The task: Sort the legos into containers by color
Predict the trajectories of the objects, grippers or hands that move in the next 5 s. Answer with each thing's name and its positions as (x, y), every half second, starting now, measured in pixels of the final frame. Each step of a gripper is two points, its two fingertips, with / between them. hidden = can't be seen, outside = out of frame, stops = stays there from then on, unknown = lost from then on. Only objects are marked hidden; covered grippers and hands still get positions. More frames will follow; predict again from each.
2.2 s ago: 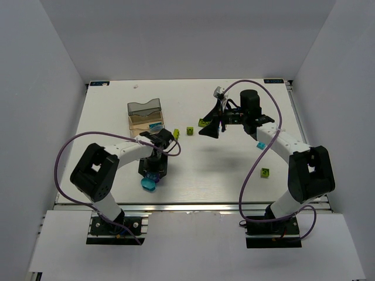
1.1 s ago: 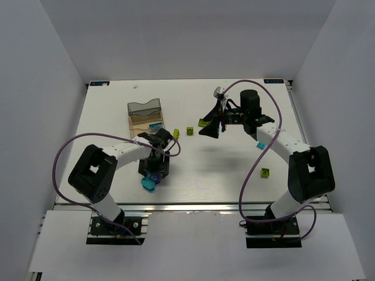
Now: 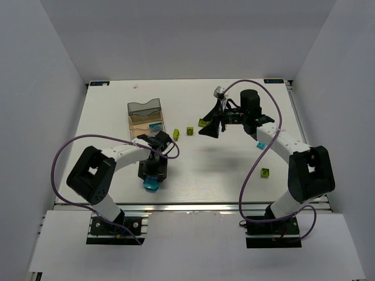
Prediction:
large rounded teal lego: (151, 184) (156, 171) (168, 145) (171, 136) (170, 137) (171, 140) (168, 135) (157, 117) hidden hidden hidden
round purple lego with flower print: (152, 177) (152, 177) hidden hidden hidden hidden hidden hidden hidden (145, 135) (143, 138)
robot's left gripper: (146, 179)/(160, 180) (150, 170)/(164, 169) (160, 137)/(171, 127) (165, 134)/(174, 123) (166, 134)/(174, 123) (149, 131)/(156, 119) (135, 133)/(144, 121) (133, 139)/(142, 128) (137, 139)/(148, 129) (140, 139)/(152, 132) (137, 140)/(152, 132)
robot's right gripper: (198, 131)/(202, 119) (194, 140)/(198, 129) (184, 148)/(193, 139) (172, 140)/(183, 132) (170, 137)/(174, 134) (172, 147)/(176, 144) (161, 124)/(165, 120) (154, 119)/(160, 112) (159, 125)/(167, 112) (193, 106)/(197, 100) (202, 113)/(211, 101)

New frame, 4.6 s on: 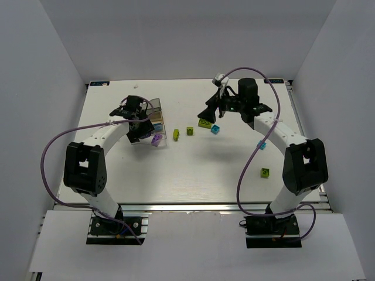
small teal square lego: (215, 129) (215, 129) (215, 129) (215, 129) (215, 129) (215, 129) (209, 127) (177, 124) (156, 119) (154, 120) (155, 124)
robot's left gripper: (139, 140)/(152, 133) (135, 134)/(151, 125) (129, 131)/(145, 121) (129, 142)/(143, 131) (129, 143)/(143, 132) (129, 144)/(142, 132) (127, 145)/(141, 133) (124, 148)/(138, 136) (123, 151)/(137, 139) stops
robot's right gripper: (198, 115)/(205, 103) (212, 114)/(224, 104) (232, 118)/(245, 110) (221, 132)/(229, 122) (212, 136)/(220, 125) (215, 132)/(218, 127) (211, 131)/(214, 126) (169, 126)/(170, 120) (154, 120)/(156, 114) (153, 120)/(156, 114) (153, 124)/(159, 109)

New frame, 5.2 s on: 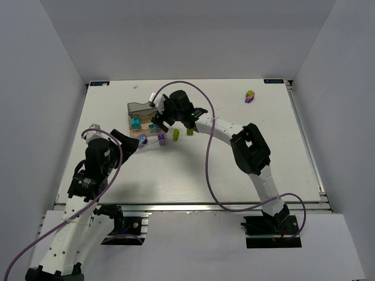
small teal square lego: hidden (261, 145) (261, 145) (261, 145) (261, 145) (258, 139) (205, 122) (162, 116) (152, 116) (145, 124) (144, 125)
robot's left gripper: (125, 152)/(137, 140) (137, 146)/(143, 141) (142, 149)/(153, 141) (145, 149)/(155, 141) (143, 149)/(154, 141) (141, 147)/(151, 139) (133, 139)/(144, 131) (127, 143)/(138, 134) (129, 147)/(139, 136) (129, 146)/(140, 135) (133, 145)/(144, 135)
robot's right gripper: (156, 124)/(163, 109) (209, 120)/(211, 117) (246, 148)/(258, 141) (257, 148)/(267, 140) (260, 148)/(266, 142) (257, 142)/(261, 138) (192, 123)/(194, 117) (152, 118)/(155, 113) (151, 119)/(156, 112) (161, 113)/(170, 103) (235, 88)/(249, 86)

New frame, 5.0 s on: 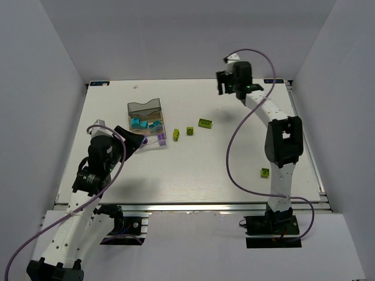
lime green square lego: hidden hidden hidden hidden hidden (234, 101) (198, 128) (174, 145) (169, 148) (164, 150) (159, 153)
purple lego with orange print: hidden (250, 98) (250, 98) (250, 98) hidden hidden (203, 128) (181, 143) (175, 145) (171, 141) (167, 136)
robot's left gripper: (132, 145)/(142, 135) (136, 145)/(147, 135) (139, 145)/(149, 135) (141, 145)/(151, 134) (142, 141)/(152, 130) (151, 133)/(160, 124) (163, 138)/(169, 130) (166, 146)/(172, 139) (168, 148)/(172, 144) (167, 149)/(170, 145) (151, 151)/(156, 147)
robot's right gripper: (217, 88)/(230, 84) (240, 93)/(254, 93) (244, 94)/(255, 96) (244, 97)/(253, 99) (246, 97)/(251, 97) (234, 108)/(238, 108) (199, 135)/(201, 131) (177, 149)/(179, 145) (175, 150)/(176, 146) (174, 149)/(176, 145) (167, 135)/(169, 131)

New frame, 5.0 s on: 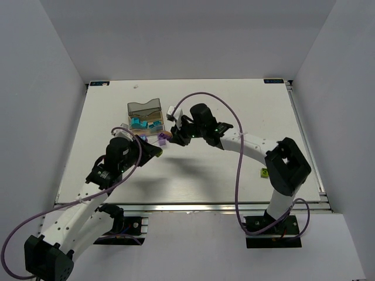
lime green square lego: (158, 153) (145, 150) hidden (144, 120) (147, 106) (149, 109) stops
purple lego with orange print: (167, 136) (157, 132) (151, 137) stops
lime green square lego: (265, 173) hidden hidden (265, 173) (265, 173) (265, 173) (265, 173) (265, 173) (265, 173) (265, 173) (257, 167)
robot's left gripper: (156, 152)/(160, 148) (140, 150)/(145, 145) (131, 136)/(137, 132) (140, 121)/(145, 117) (145, 105)/(150, 101) (143, 108)/(151, 102) (132, 109)/(145, 101) (124, 123)/(137, 115) (119, 127)/(131, 118) (115, 131)/(128, 122) (113, 135)/(126, 125)
robot's right gripper: (169, 141)/(171, 136) (161, 135)/(162, 130) (158, 137)/(159, 124) (178, 118)/(178, 118) (212, 125)/(215, 121) (229, 132)/(238, 123) (248, 150)/(260, 143) (257, 170)/(272, 165) (259, 171)/(271, 168) (260, 175)/(269, 173) (257, 168)/(264, 167)

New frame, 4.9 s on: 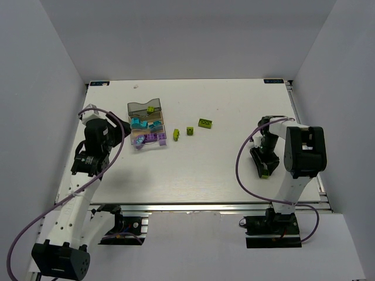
lime green square lego: (265, 174) (238, 149) (200, 128) (159, 108) (148, 105) hidden hidden hidden hidden hidden hidden
narrow lime green lego: (176, 135) (176, 135) (176, 135) (176, 135) (176, 135) (176, 135) (176, 135) (176, 135) (176, 135) (177, 131) (156, 113)
robot's left gripper: (115, 133)/(127, 123) (114, 137)/(126, 127) (113, 141)/(125, 131) (114, 144)/(125, 134) (115, 145)/(127, 135) (124, 141)/(132, 134) (161, 125)/(172, 122) (170, 129)/(180, 130) (171, 132)/(179, 133) (175, 126)/(179, 127) (145, 105)/(149, 103)
robot's right gripper: (261, 177)/(269, 175) (240, 153)/(246, 150) (174, 119)/(178, 113) (150, 103)/(155, 98) (147, 106)/(152, 100) (149, 107)/(155, 101) (203, 91)/(212, 82) (227, 114)/(229, 112) (225, 113)/(228, 111) (226, 114)/(228, 112) (220, 122)/(221, 121)

